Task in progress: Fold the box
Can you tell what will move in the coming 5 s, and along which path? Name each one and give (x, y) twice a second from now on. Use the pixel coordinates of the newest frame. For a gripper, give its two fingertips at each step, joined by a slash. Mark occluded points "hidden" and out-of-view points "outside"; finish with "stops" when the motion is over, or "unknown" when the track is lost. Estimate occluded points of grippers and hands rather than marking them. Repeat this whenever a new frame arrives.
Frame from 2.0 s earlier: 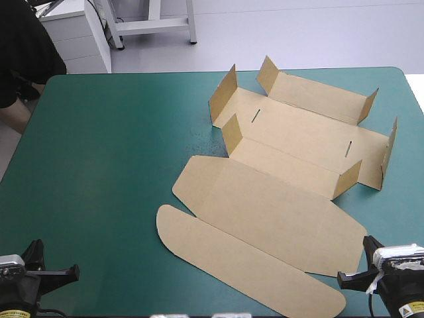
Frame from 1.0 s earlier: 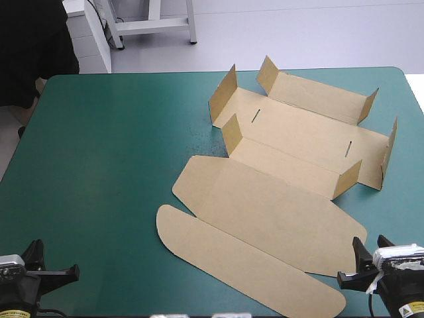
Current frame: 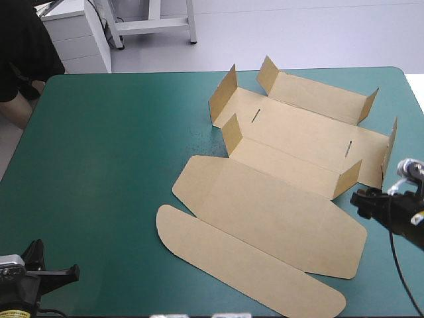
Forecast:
brown cardboard box: (278, 188) (278, 188) (278, 188) (278, 189) (269, 188) (241, 192) (222, 195) (218, 200) stops
right gripper: (360, 211)/(372, 193) (347, 183)/(370, 188) (338, 169)/(367, 186) (340, 178)/(355, 187) (330, 167)/(333, 169) (276, 145)/(279, 147) (230, 135)/(231, 138) (217, 138)/(217, 141) (218, 136)/(219, 142) (256, 114)/(271, 119) (300, 131)/(324, 132)

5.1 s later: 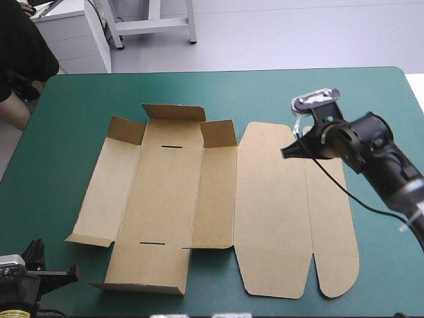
brown cardboard box: (218, 201) (218, 201) (218, 201) (218, 201) (218, 201) (220, 201) (221, 202) (218, 205) (215, 209) (217, 212) (233, 213)
left gripper: (34, 241)/(40, 240) (9, 244)/(57, 235) (22, 230)/(65, 227) (83, 179)/(94, 190) (92, 201)/(106, 199) (101, 208)/(111, 205) (111, 210)/(116, 208) (128, 184)/(132, 183) (145, 157)/(149, 158) (163, 137)/(165, 139) (180, 134)/(182, 138)
right gripper: (308, 136)/(333, 136) (339, 194)/(368, 190) (345, 219)/(382, 213) (348, 223)/(387, 218) (344, 222)/(385, 217) (343, 221)/(384, 217) (343, 221)/(384, 217) (342, 222)/(383, 217) stops

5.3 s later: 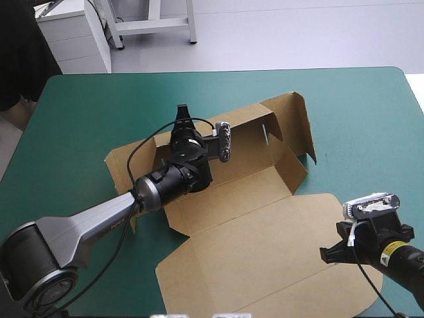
brown cardboard box: (242, 214) (244, 218) (241, 221) stops
left gripper: (189, 133)/(191, 137) (201, 130)/(201, 134) (202, 137)/(203, 141) (203, 140)/(203, 145) stops
right gripper: (339, 223)/(382, 218) (339, 223)/(382, 218) (340, 225)/(382, 219) (338, 227)/(381, 221) (339, 201)/(358, 205) (332, 122)/(338, 124) (332, 117)/(335, 120) (329, 123)/(331, 128) (320, 145)/(323, 150) (313, 162)/(315, 167) (306, 180)/(308, 184)

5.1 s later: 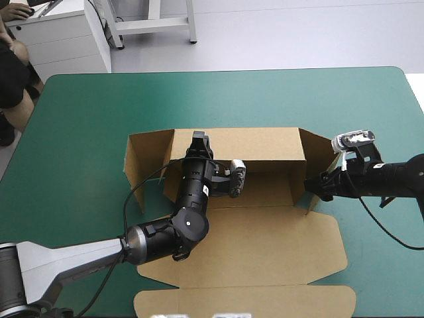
brown cardboard box: (239, 222) (239, 222) (239, 222) (239, 222) (239, 222) (235, 223) (226, 223) (218, 223) stops
right gripper: (305, 183)/(306, 187) (302, 185)/(303, 189) (301, 169)/(302, 174) (315, 140)/(315, 145) (322, 132)/(323, 137) (315, 155)/(317, 160) (299, 180)/(300, 185) (293, 190)/(295, 195) (293, 191)/(295, 197) (293, 199)/(294, 204) (290, 204)/(291, 210)

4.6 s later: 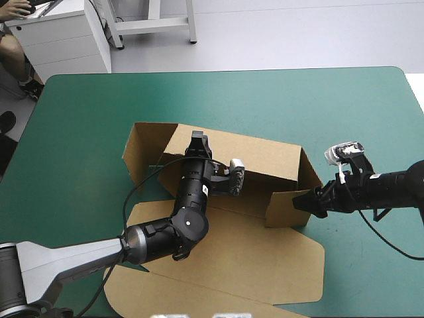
brown cardboard box: (217, 223) (216, 223) (216, 223) (221, 224) (231, 226) (234, 224) (243, 216) (242, 215) stops
left gripper: (201, 140)/(201, 144) (202, 140)/(202, 144) (202, 140)/(202, 144) (202, 140)/(202, 144) (202, 139)/(202, 144) (202, 139)/(202, 145) (218, 140)/(216, 159) (205, 131)/(201, 155) (175, 117)/(171, 140) (85, 83)/(85, 89) (59, 121)/(55, 138)
right gripper: (293, 200)/(294, 206) (287, 203)/(289, 209) (274, 196)/(277, 201) (275, 182)/(280, 185) (289, 170)/(298, 166) (290, 165)/(297, 163) (278, 138)/(284, 136) stops

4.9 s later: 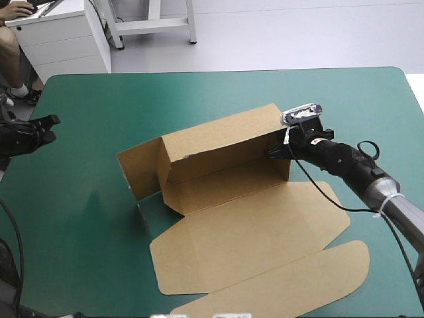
brown cardboard box: (242, 215) (222, 211) (221, 216) (230, 222) (235, 222) (236, 221) stops
left gripper: (58, 120)/(54, 137) (62, 128)/(62, 145) (63, 129)/(63, 145) (63, 129)/(63, 146) (63, 129)/(63, 146) (63, 129)/(63, 145) (63, 129)/(63, 146) (64, 130)/(65, 147) (64, 131)/(65, 148) (66, 130)/(66, 147) (68, 130)/(68, 147)
right gripper: (277, 136)/(282, 134) (279, 131)/(284, 131) (290, 152)/(294, 153) (293, 161)/(297, 161) (286, 152)/(291, 152) (283, 150)/(288, 150) (273, 147)/(300, 149) (277, 127)/(290, 128) (282, 136)/(290, 137) (281, 148)/(288, 148) (278, 156)/(284, 156)

